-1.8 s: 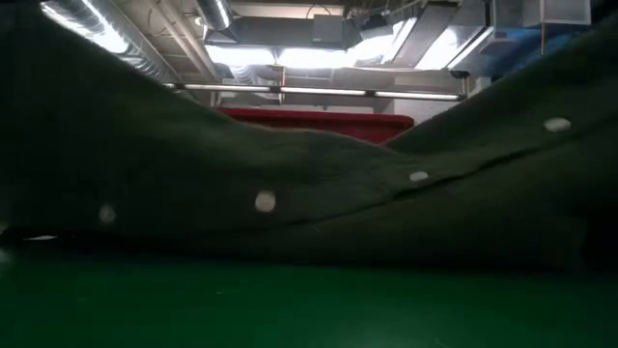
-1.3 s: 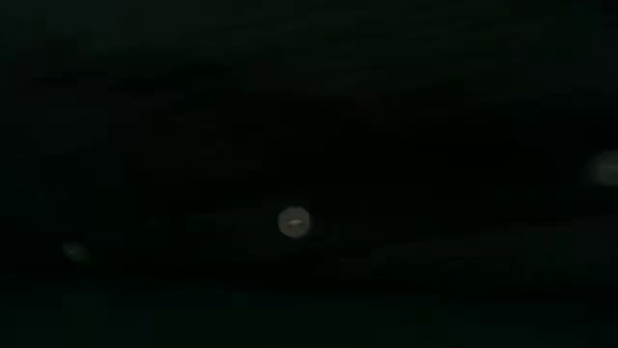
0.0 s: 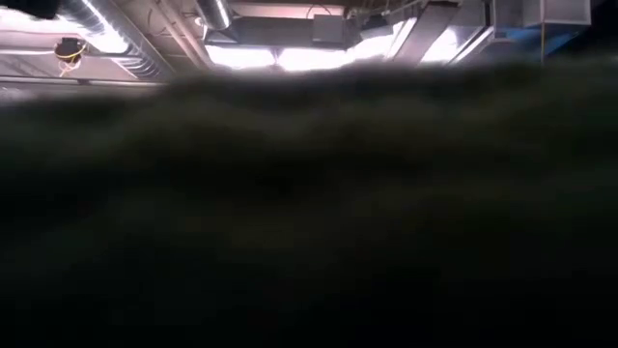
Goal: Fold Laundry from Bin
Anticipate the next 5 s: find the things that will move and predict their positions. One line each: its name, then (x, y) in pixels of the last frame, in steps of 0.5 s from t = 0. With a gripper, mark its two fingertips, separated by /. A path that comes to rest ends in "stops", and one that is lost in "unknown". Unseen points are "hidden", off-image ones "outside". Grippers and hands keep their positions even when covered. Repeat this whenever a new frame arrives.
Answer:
dark green button-up shirt: (309, 208) (309, 208) (309, 208) (309, 208) (310, 210) (316, 223) (321, 236) (326, 245) (331, 248) stops
left gripper: outside outside outside (95, 104)/(145, 99) (94, 105)/(144, 99) (89, 107)/(141, 103) (84, 109)/(138, 107) (84, 118)/(148, 129) (122, 139)/(177, 162) (156, 171)/(194, 189) (172, 205)/(198, 211)
right gripper: outside outside outside (522, 85)/(552, 85) (470, 99)/(502, 99) (480, 111)/(504, 112) (490, 123)/(505, 124) (491, 131)/(503, 132) (491, 136)/(502, 138) stops

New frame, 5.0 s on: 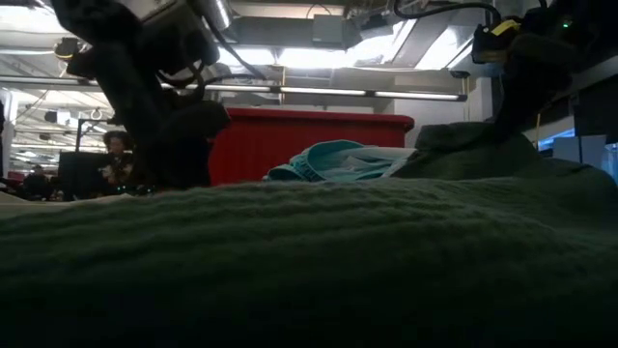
dark green button-up shirt: (333, 249) (333, 249) (333, 249) (335, 242) (332, 231) (324, 212) (313, 187) (308, 184) (305, 216) (309, 266) (309, 266)
left gripper: (172, 205)/(198, 211) (179, 208)/(201, 211) (193, 209)/(200, 211) (214, 180)/(221, 177) (183, 127)/(190, 122) (144, 77)/(154, 70) (85, 30)/(94, 24) (19, 41)/(27, 34) outside (9, 192)/(36, 191) (31, 171)/(67, 175)
right gripper: (492, 138)/(503, 140) (492, 138)/(503, 140) (492, 138)/(503, 140) (485, 106)/(495, 109) (488, 105)/(499, 107) (514, 102)/(525, 104) (560, 82)/(572, 85) outside outside outside outside

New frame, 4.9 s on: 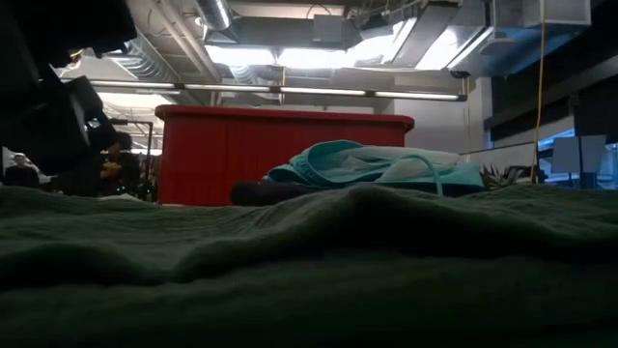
dark green button-up shirt: (309, 266) (309, 266) (305, 265) (300, 264) (296, 263) stops
left gripper: (24, 166)/(63, 172) (60, 190)/(83, 188) (59, 201)/(82, 197) (47, 209)/(75, 204) (36, 216)/(69, 211) (48, 211)/(80, 207) (65, 202)/(95, 200) (71, 197)/(99, 196) (69, 195)/(96, 194) (69, 195)/(99, 195) (71, 197)/(105, 199)
right gripper: outside outside outside outside (570, 211)/(594, 213) (542, 184)/(568, 183) (508, 151)/(535, 146) (476, 114)/(508, 103) (445, 72)/(487, 56) (382, 62)/(462, 51) (299, 73)/(435, 75)

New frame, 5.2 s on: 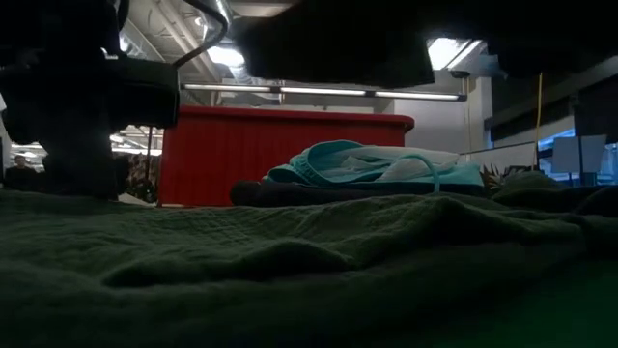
dark green button-up shirt: (295, 261) (295, 261) (295, 261) (298, 259) (319, 231) (343, 195) (386, 170) (453, 164) (504, 172) (531, 185) (536, 189)
left gripper: (72, 198)/(108, 200) (70, 200)/(102, 201) (68, 203)/(96, 203) (75, 212)/(92, 212) (128, 164)/(140, 160) (192, 100)/(202, 94) (251, 49)/(260, 42) (314, 35)/(321, 28) (398, 67)/(404, 60) (455, 111)/(461, 103) (462, 124)/(468, 113)
right gripper: (266, 77)/(425, 84) (262, 152)/(383, 200) (259, 227)/(342, 315) (287, 257)/(310, 300) (335, 202)/(344, 225) (385, 129)/(395, 144) (439, 89)/(449, 97) (502, 99)/(515, 107) (543, 104)/(558, 114) outside outside

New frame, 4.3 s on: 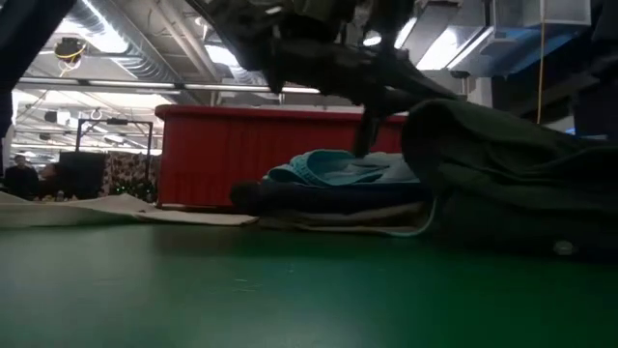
dark green button-up shirt: (529, 184) (534, 187) (538, 189) (539, 186) (539, 189) (539, 189) (539, 190) (539, 192) (539, 192) (539, 192) (545, 191)
left gripper: (452, 106)/(458, 100) (459, 119)/(465, 109) (456, 126)/(471, 113) (453, 122)/(474, 104) (450, 127)/(472, 108) (450, 126)/(473, 107) (453, 113)/(473, 93) (454, 72)/(465, 50) (439, 112)/(452, 85) (424, 152)/(440, 120) (443, 155)/(461, 115)

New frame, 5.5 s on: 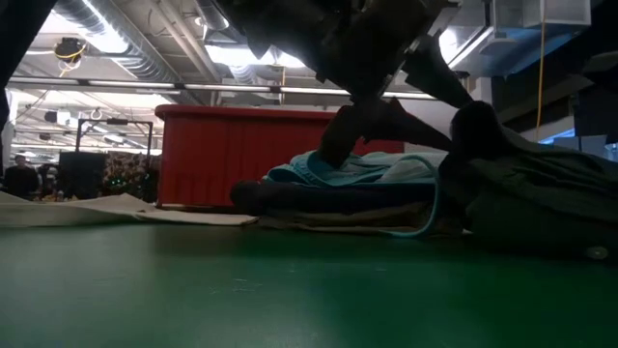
dark green button-up shirt: (548, 189) (548, 189) (550, 179) (554, 172) (558, 179) (559, 188) (559, 197) (560, 205) (559, 207) stops
left gripper: (457, 150)/(477, 108) (465, 118)/(472, 109) (469, 101)/(473, 94) (488, 109)/(491, 102) (533, 118)/(536, 109) (519, 117)/(524, 101) (504, 115)/(512, 92) (491, 114)/(501, 86) (483, 112)/(492, 90) (475, 110)/(484, 94) (466, 133)/(475, 122)
right gripper: outside (587, 169)/(597, 181) (584, 124)/(593, 133) (594, 92)/(604, 101) (604, 111)/(613, 118) outside outside outside outside outside outside

